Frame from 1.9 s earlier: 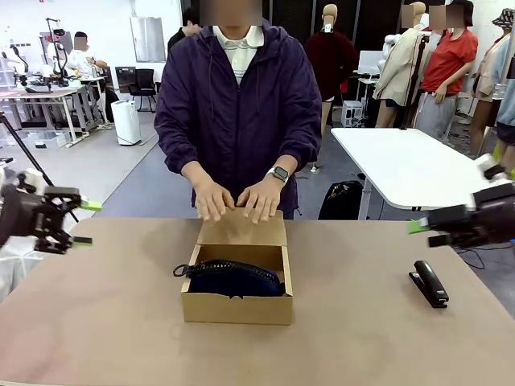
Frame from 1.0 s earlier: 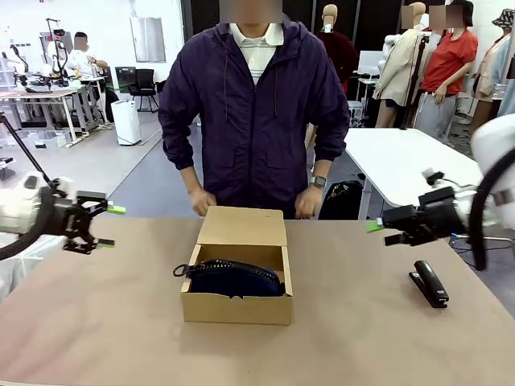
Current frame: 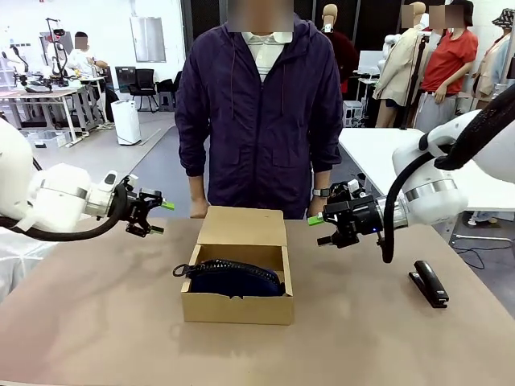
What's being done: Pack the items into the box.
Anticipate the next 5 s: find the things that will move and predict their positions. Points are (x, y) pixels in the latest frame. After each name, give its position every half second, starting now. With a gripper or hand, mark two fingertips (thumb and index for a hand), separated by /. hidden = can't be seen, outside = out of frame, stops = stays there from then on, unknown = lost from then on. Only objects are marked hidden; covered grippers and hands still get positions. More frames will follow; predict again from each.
cardboard box with hinged lid: (238, 269) (238, 269) (238, 269) (238, 269) (238, 269) (238, 269) (238, 267) (238, 260) (238, 258) stops
robot's left gripper: (174, 209)/(164, 230) (184, 202)/(180, 224) (196, 204)/(197, 227) (205, 208)/(205, 231) (217, 211)/(214, 234) (219, 213)/(216, 232) (221, 208)/(218, 223) (220, 199)/(218, 212) (218, 202)/(216, 213) (218, 202)/(217, 213) (212, 195)/(213, 201)
robot's right gripper: (317, 243)/(309, 222) (308, 239)/(300, 216) (287, 235)/(280, 211) (282, 235)/(275, 211) (280, 234)/(275, 210) (279, 235)/(274, 215) (276, 230)/(272, 214) (275, 215)/(271, 201) stops

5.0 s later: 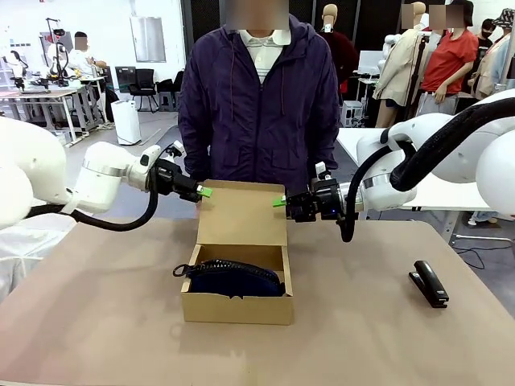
cardboard box with hinged lid: (238, 255) (238, 250) (238, 256) (237, 262) (237, 268) (237, 275) (237, 284) stops
robot's left gripper: (212, 195)/(213, 201) (210, 204)/(212, 207) (211, 209)/(213, 204) (214, 225)/(216, 216) (209, 228)/(212, 215) (191, 234)/(196, 214) (150, 226)/(147, 205) (199, 235)/(198, 211) (203, 276)/(210, 249) (196, 276)/(206, 250) (173, 229)/(183, 213)
robot's right gripper: (279, 215)/(274, 203) (269, 213)/(266, 202) (264, 219)/(261, 211) (265, 230)/(262, 227) (266, 234)/(264, 235) (285, 227)/(282, 230) (314, 218)/(309, 220) (279, 242)/(271, 253) (274, 255)/(266, 272) (276, 252)/(268, 269) (293, 221)/(284, 220)

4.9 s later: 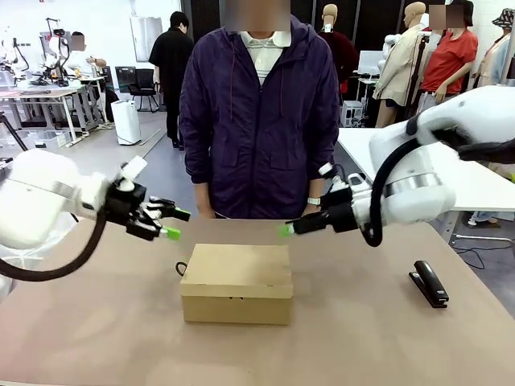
hand on the left: (216, 218)/(210, 226) (221, 218)/(216, 226) (236, 208)/(234, 217) (196, 249)/(175, 265) (193, 276)/(181, 286) (197, 282)/(192, 293) (196, 280)/(191, 290) (197, 283)/(189, 294) (194, 282)/(186, 297) (192, 249)/(177, 265) (208, 210)/(201, 214)
hand on the right: (302, 217)/(306, 225) (305, 219)/(309, 226) (287, 215)/(291, 219) (279, 253)/(285, 272) (281, 284)/(284, 298) (280, 285)/(281, 296) (280, 283)/(281, 293) (281, 288)/(283, 296) (284, 290)/(287, 302) (285, 266)/(294, 284) (281, 211)/(286, 216)
robot's left gripper: (182, 237)/(190, 218) (113, 214)/(129, 222) (51, 218)/(57, 242) (64, 217)/(71, 240) stops
robot's right gripper: (286, 227)/(278, 232) (346, 224)/(341, 200) (429, 221)/(430, 190) stops

